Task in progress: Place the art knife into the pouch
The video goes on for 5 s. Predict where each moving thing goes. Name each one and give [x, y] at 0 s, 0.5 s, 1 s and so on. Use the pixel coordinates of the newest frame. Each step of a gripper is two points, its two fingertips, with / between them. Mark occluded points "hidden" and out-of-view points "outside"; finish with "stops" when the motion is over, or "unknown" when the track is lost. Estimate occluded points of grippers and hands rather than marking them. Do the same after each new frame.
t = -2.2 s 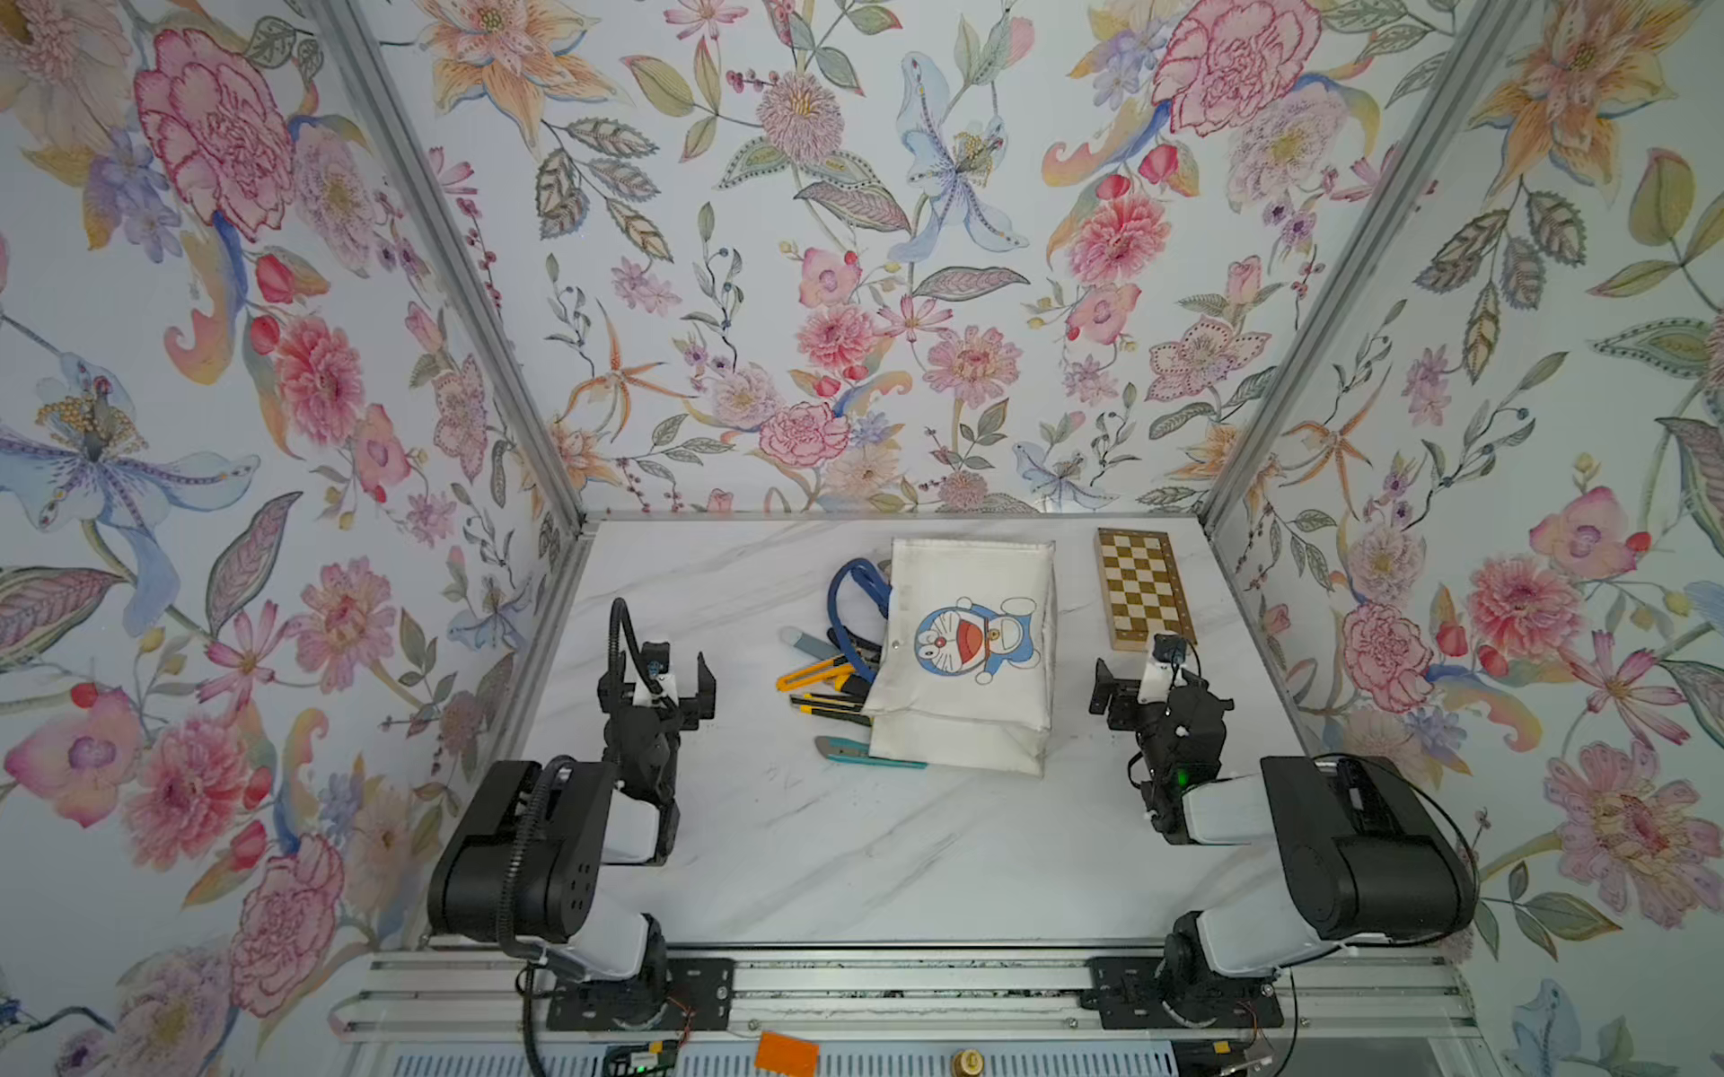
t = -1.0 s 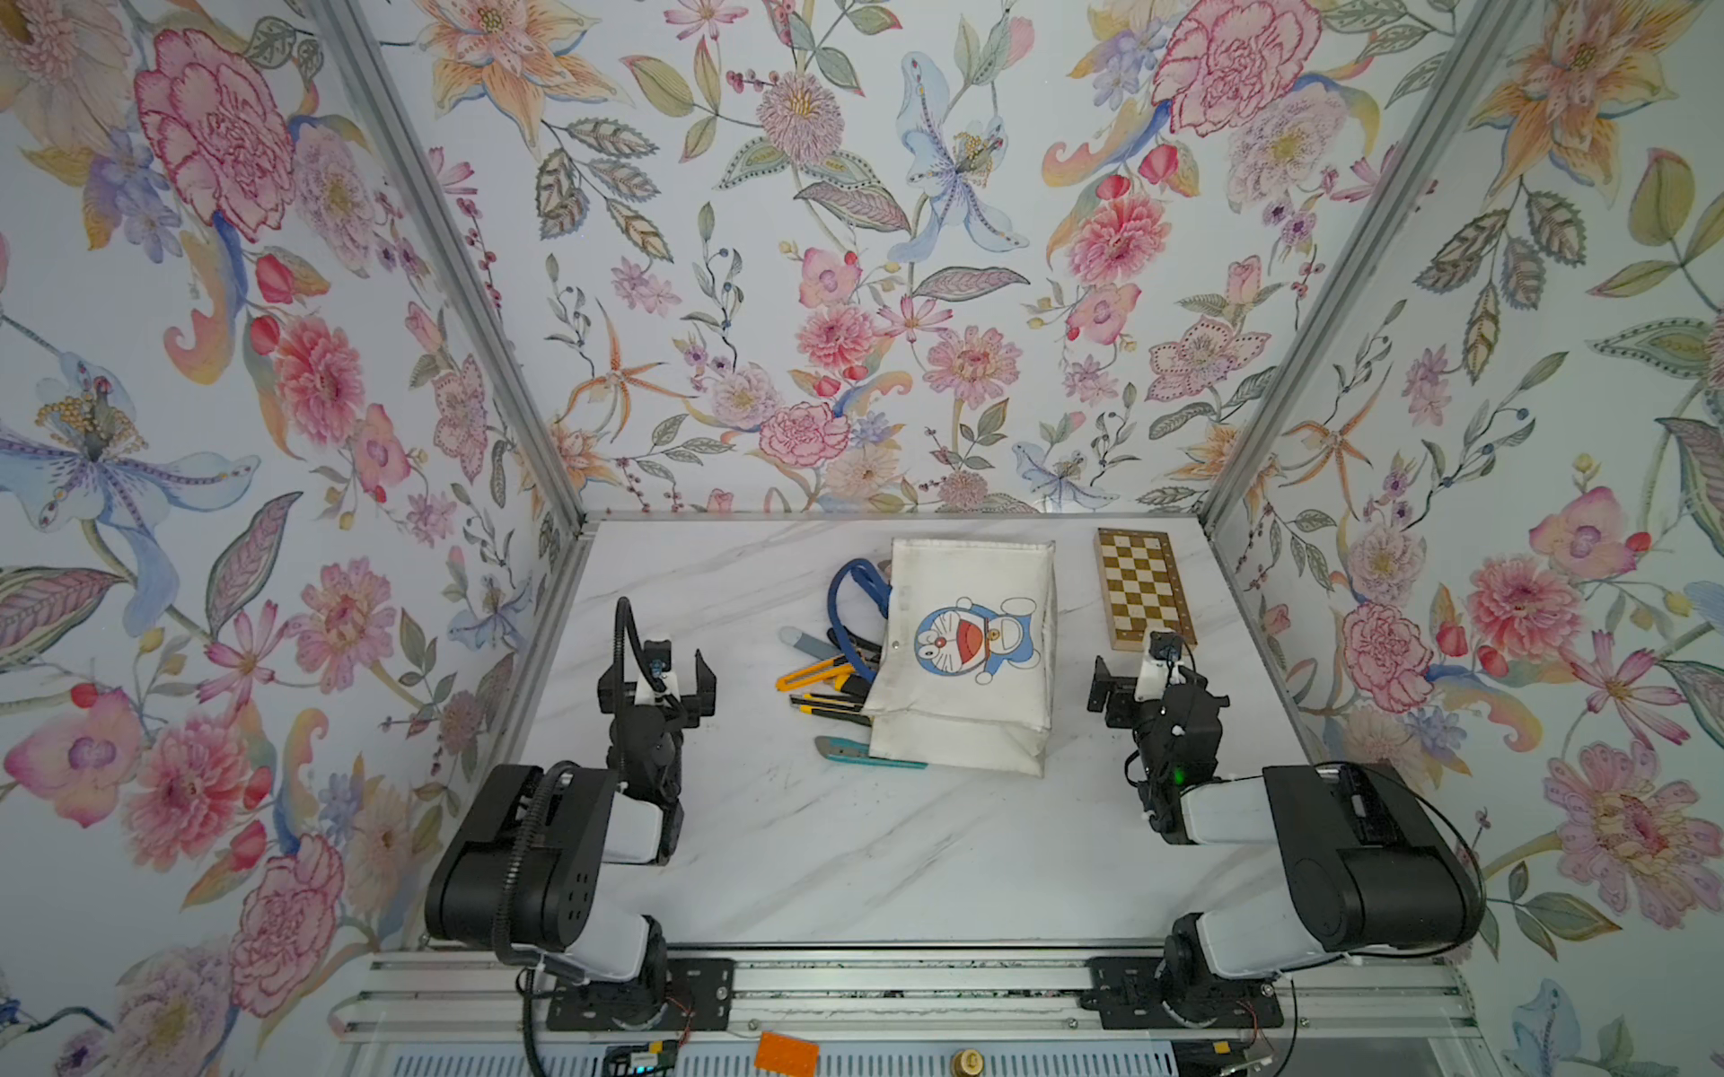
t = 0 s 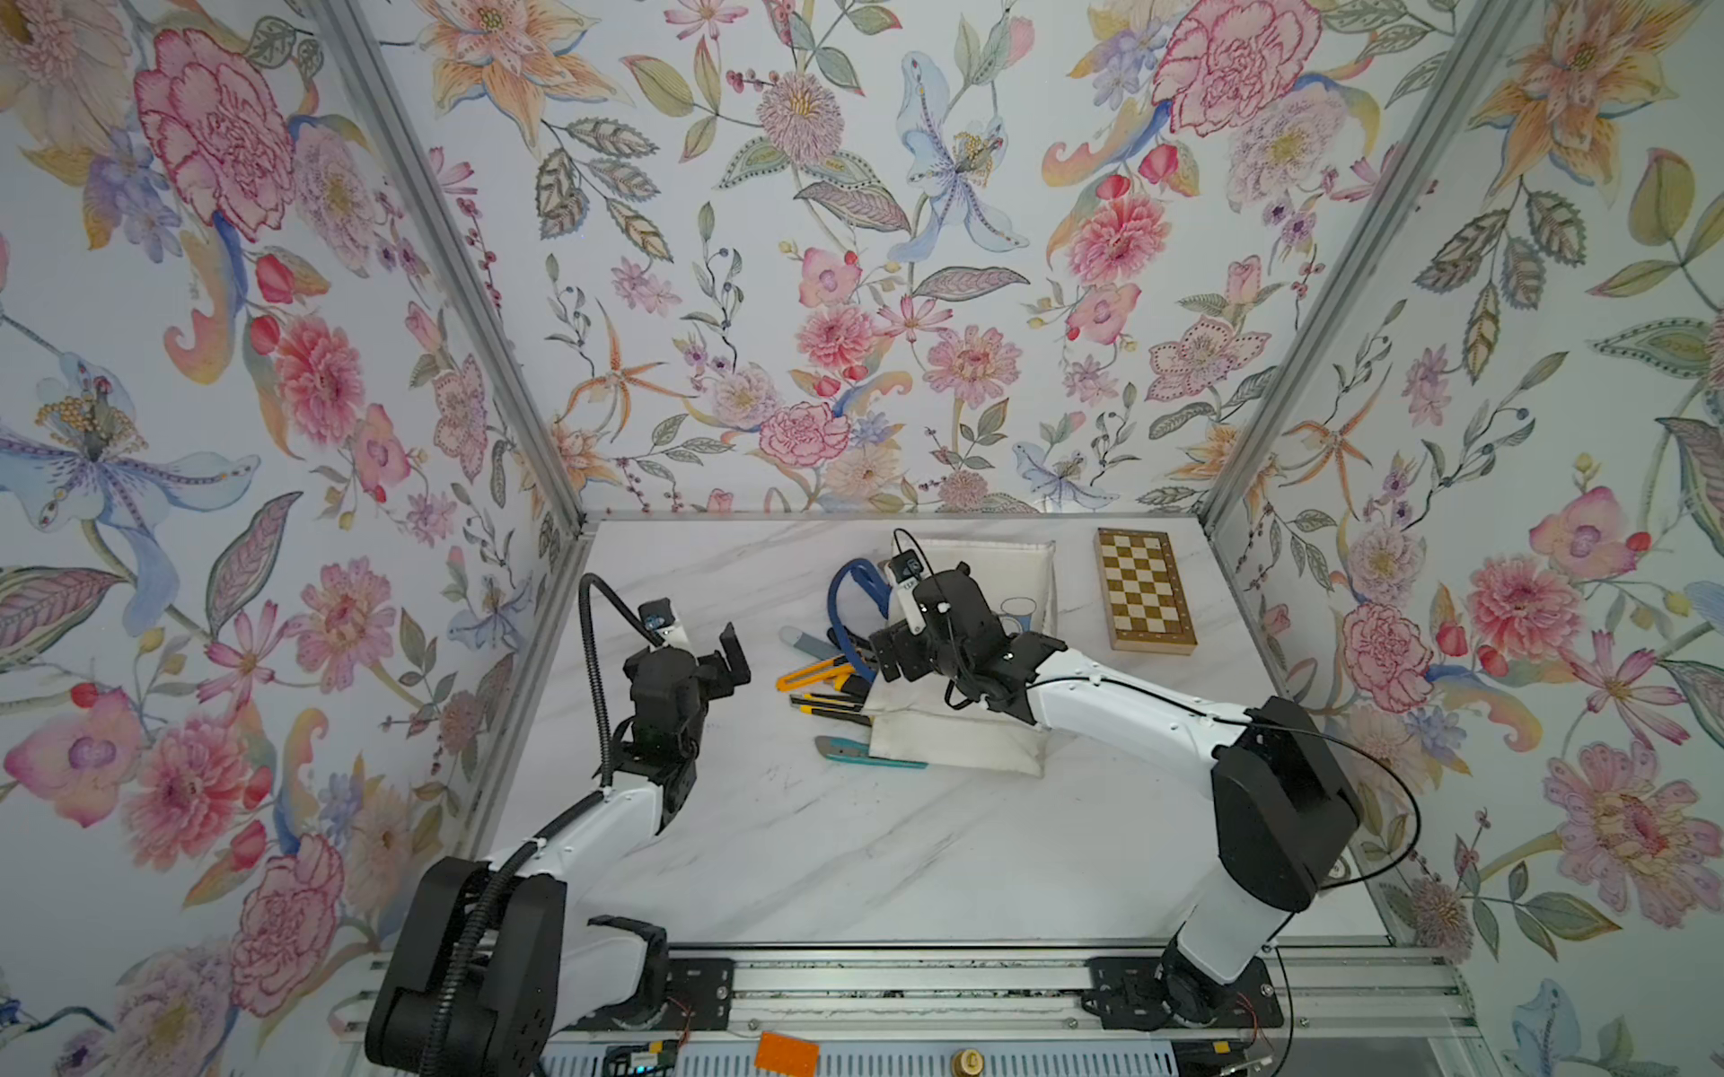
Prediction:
cream tote pouch with blue handles: [962, 654] [962, 654] [962, 654] [962, 654] [981, 654] [1011, 653] [1040, 652] [1034, 657] [1034, 660] [1040, 664] [1054, 669]
robot's left gripper: [664, 644]/[732, 629] [675, 657]/[740, 643] [676, 660]/[742, 646] [678, 665]/[744, 652] [683, 665]/[748, 652] [725, 656]/[782, 645] [834, 623]/[881, 616] [896, 617]/[929, 609] [919, 618]/[956, 611] [932, 644]/[974, 633] [966, 653]/[998, 642]
robot's right gripper: [874, 636]/[932, 607] [826, 639]/[855, 624] [832, 651]/[856, 638] [844, 645]/[850, 641] [870, 620]/[874, 618] [950, 562]/[953, 561] [1008, 537]/[1011, 537] [1011, 544]/[1014, 543] [1004, 545]/[1007, 544] [1014, 556]/[1016, 555] [1032, 558]/[1035, 556]

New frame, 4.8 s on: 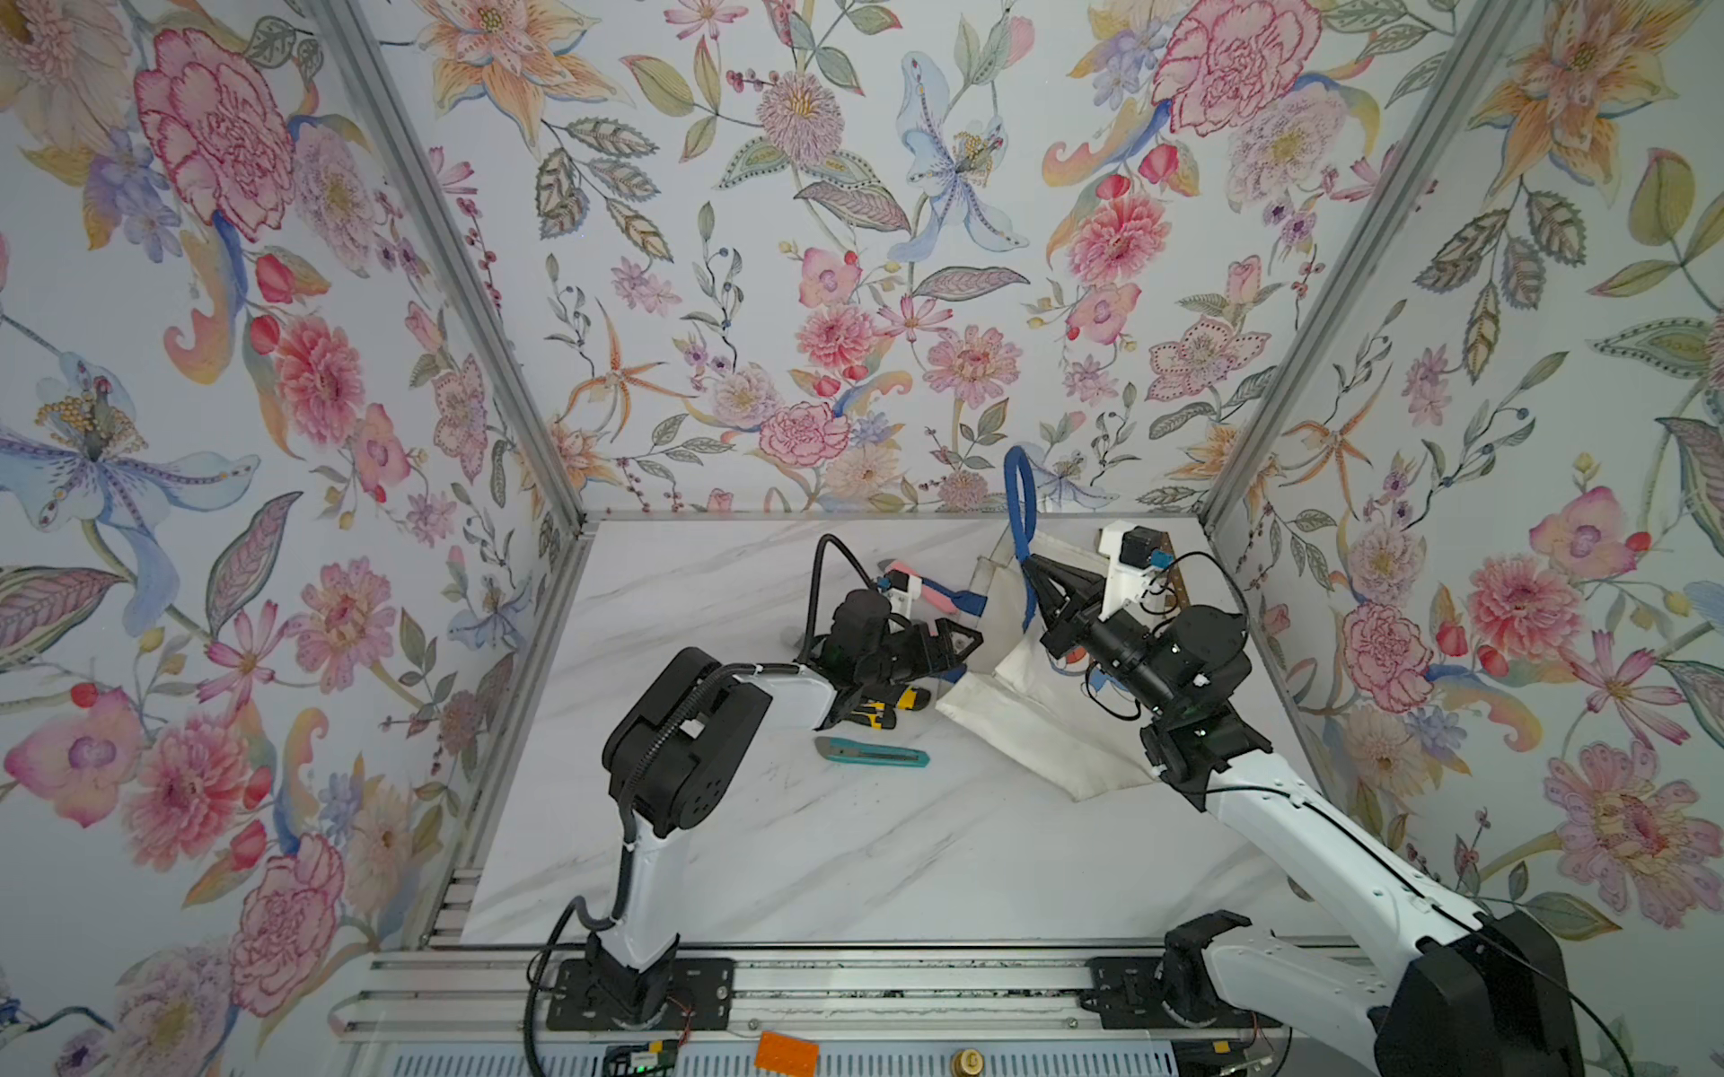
cream tote pouch with blue handles: [1051, 668] [1061, 670] [1058, 657] [1037, 635] [1028, 634] [1029, 630] [1039, 624] [1043, 620] [1055, 632] stops
robot's left gripper: [949, 651]/[983, 639] [989, 643]/[998, 640] [993, 632]/[996, 631] [997, 596]/[999, 596] [1015, 599]/[1017, 599] [1015, 600]/[1018, 600] [1003, 595]/[1006, 596] [960, 565]/[964, 566] [908, 552]/[956, 571] [838, 625]/[888, 647] [833, 686]/[879, 714]
robot's right gripper: [1026, 561]/[1029, 560] [1040, 554]/[1043, 552] [1075, 573]/[1078, 572] [1118, 590]/[1147, 588] [1062, 595]/[1095, 594] [1081, 606]/[1107, 609] [1107, 606]/[1110, 607] [1152, 606]/[1155, 607] [1134, 611]/[1136, 611] [1128, 604]/[1139, 607] [1117, 600]/[1147, 609]

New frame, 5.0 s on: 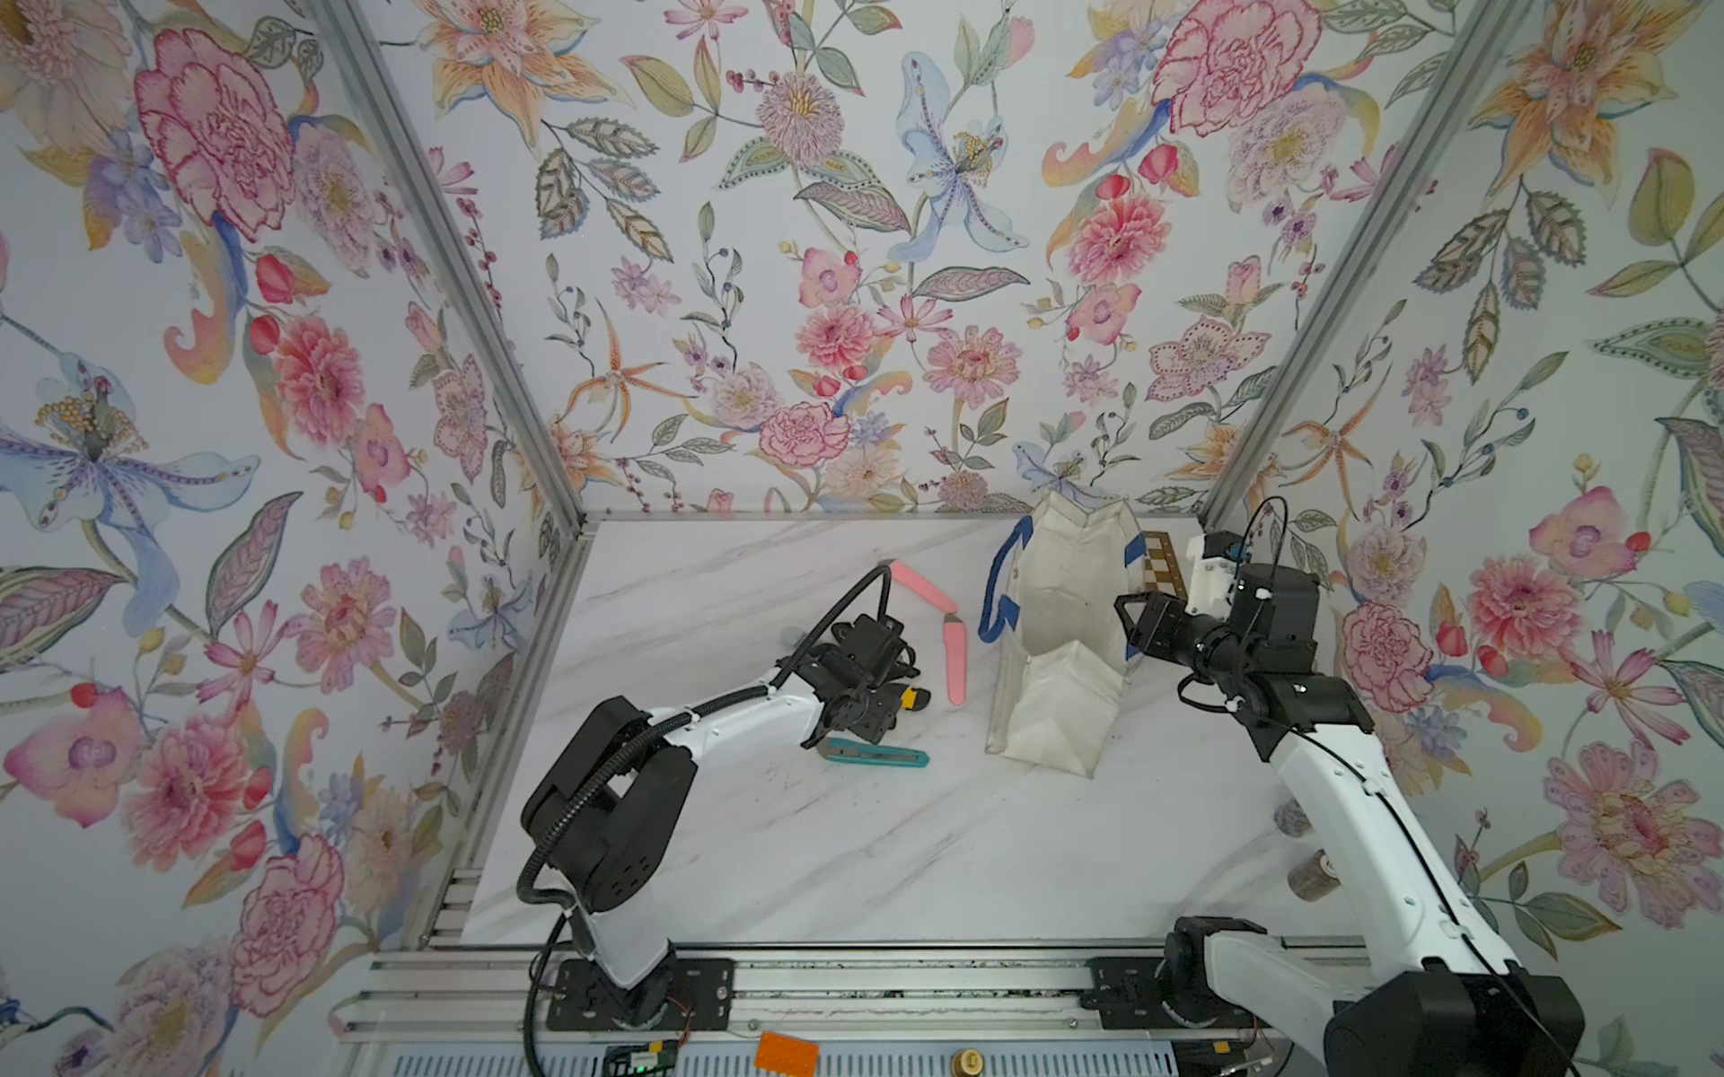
teal art knife: [870, 754] [870, 754] [870, 754] [870, 754] [868, 753] [866, 750] [868, 748] [870, 746] [874, 746] [882, 735] [901, 670]
robot's left gripper: [834, 683]/[880, 711] [816, 729]/[860, 758] [821, 731]/[866, 761] [822, 756]/[864, 784] [824, 774]/[852, 792] [834, 774]/[854, 786] [839, 771]/[858, 783] [842, 772]/[862, 784] [847, 775]/[867, 787] [853, 766]/[874, 777] [875, 701]/[897, 712]

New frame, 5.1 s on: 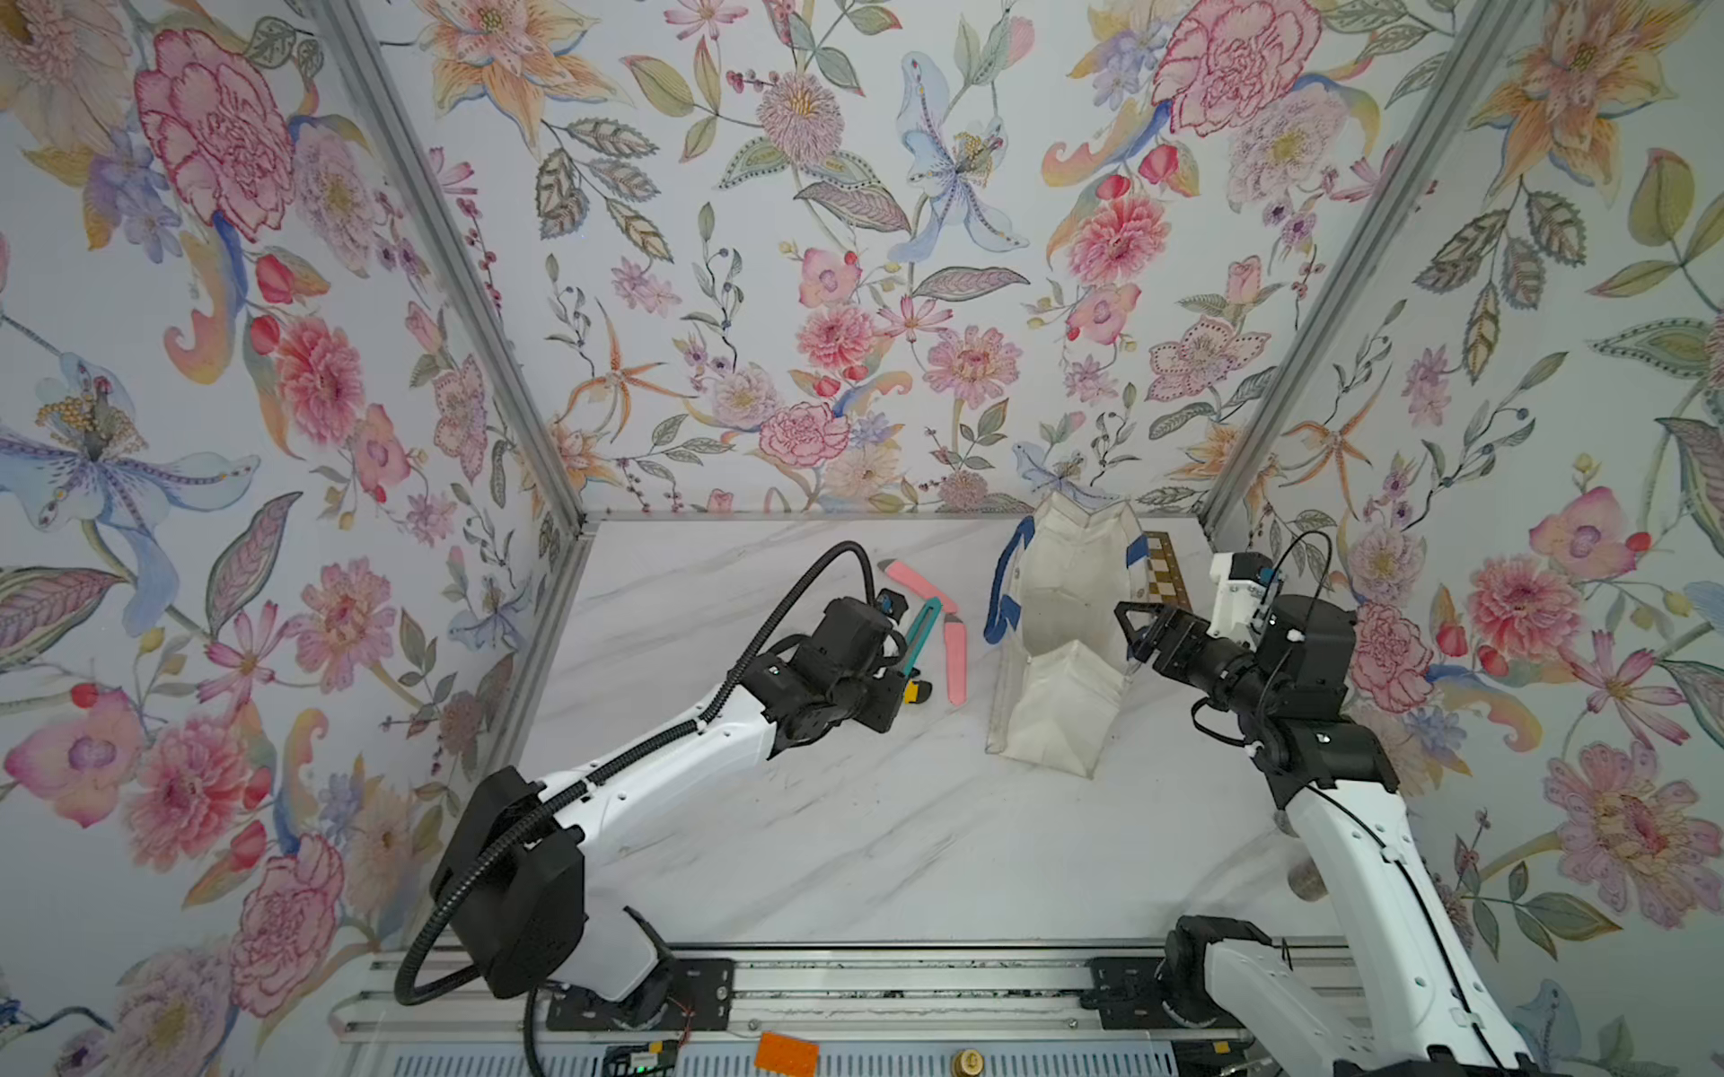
teal art knife: [905, 654] [967, 553] [1052, 541] [1069, 598] [1055, 655] stops
robot's left gripper: [881, 680]/[903, 691] [941, 571]/[965, 583] [1036, 559]/[1058, 572] [1037, 557]/[1087, 589] [973, 546]/[1037, 585] [848, 578]/[914, 605] [819, 641]/[866, 656] [810, 691]/[852, 708] [823, 704]/[861, 721] [842, 714]/[874, 732] [840, 696]/[878, 721]
robot's right gripper: [1119, 607]/[1156, 623] [1118, 619]/[1156, 634] [1116, 634]/[1154, 648] [1114, 632]/[1160, 649] [1113, 636]/[1165, 654] [1118, 635]/[1173, 650] [1115, 641]/[1170, 657] stops

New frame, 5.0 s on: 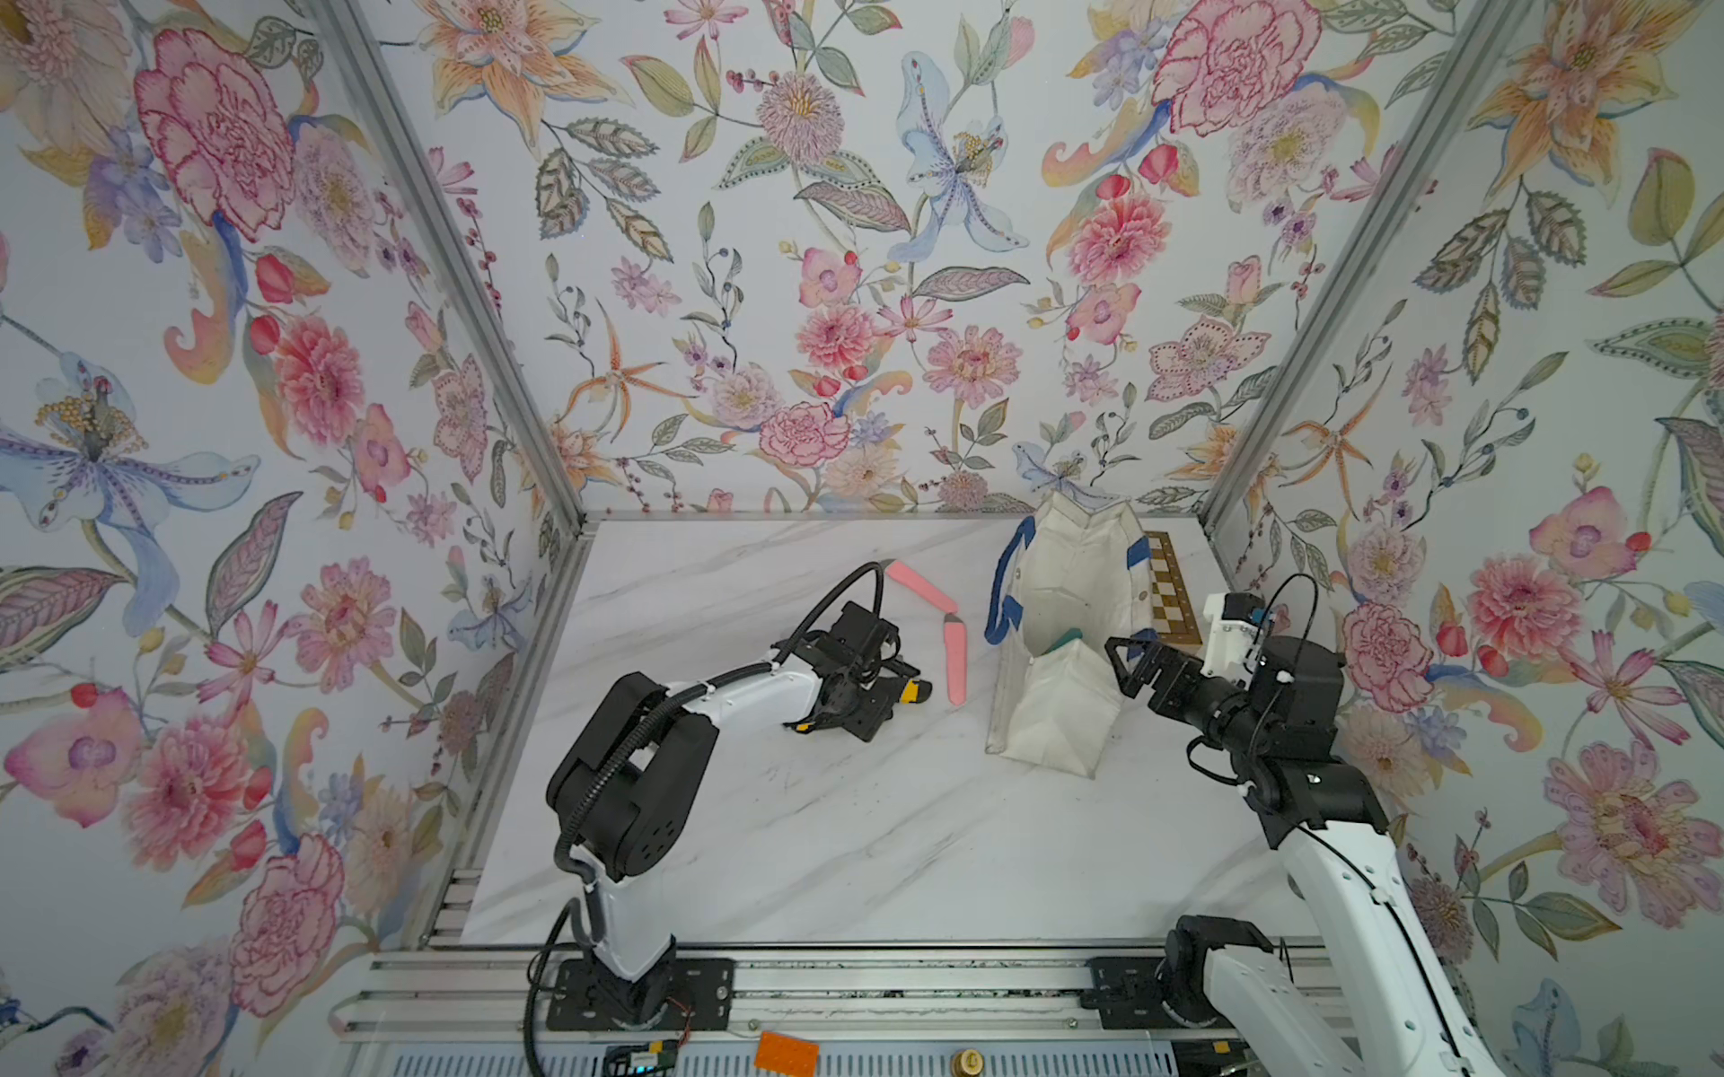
slim yellow and black utility knife: [838, 716] [847, 722] [854, 727] [865, 725] [871, 714] [877, 695] [910, 638] [948, 582] [992, 567] [1040, 565] [1075, 576]
robot's left gripper: [840, 696]/[878, 720] [847, 709]/[871, 725] [852, 712]/[872, 724] [862, 711]/[882, 723] [871, 700]/[892, 710] [873, 678]/[894, 688] [898, 639]/[921, 650] [946, 561]/[970, 574] [991, 537]/[1015, 551] [1039, 542]/[1062, 557] [1077, 563]/[1098, 577]

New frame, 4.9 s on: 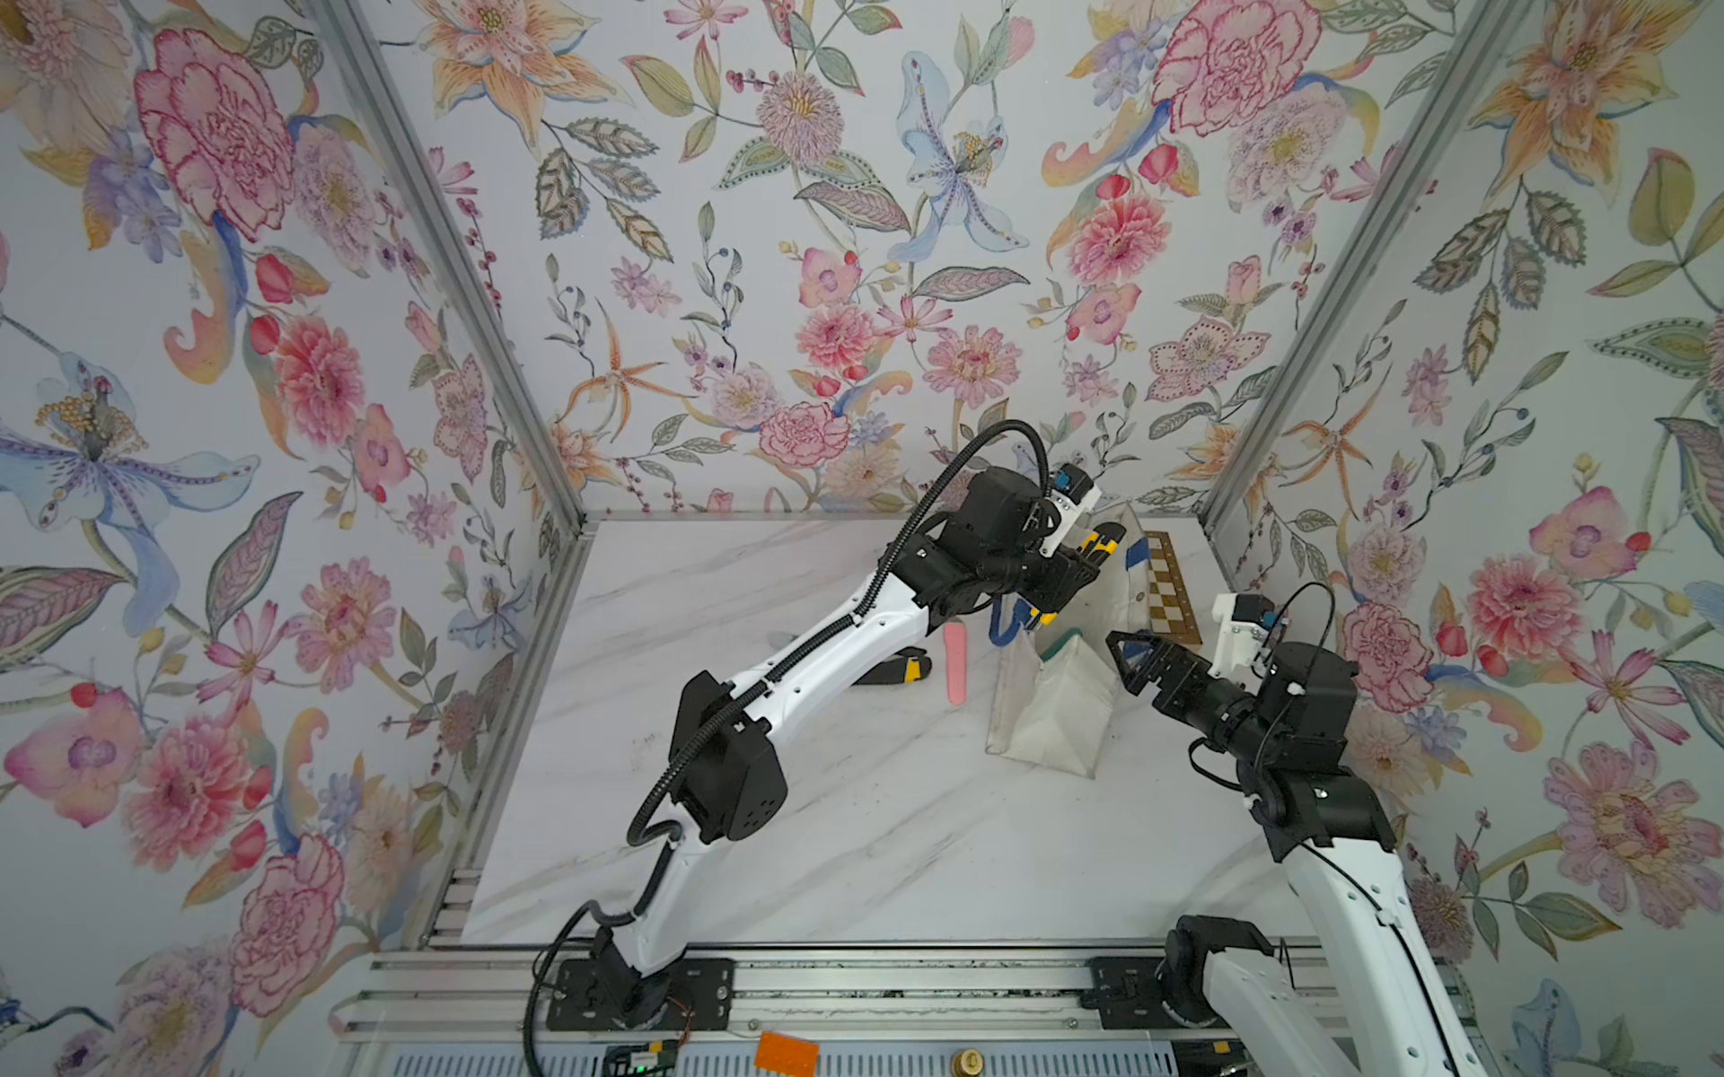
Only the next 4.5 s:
robot's left gripper: [1076, 560]/[1097, 575] [1083, 562]/[1104, 577] [1068, 555]/[1091, 570] [1063, 546]/[1094, 567] [1045, 533]/[1106, 576] [940, 537]/[1004, 573] [855, 578]/[916, 601] [833, 635]/[871, 651] [809, 652]/[845, 665] [828, 659]/[854, 669]

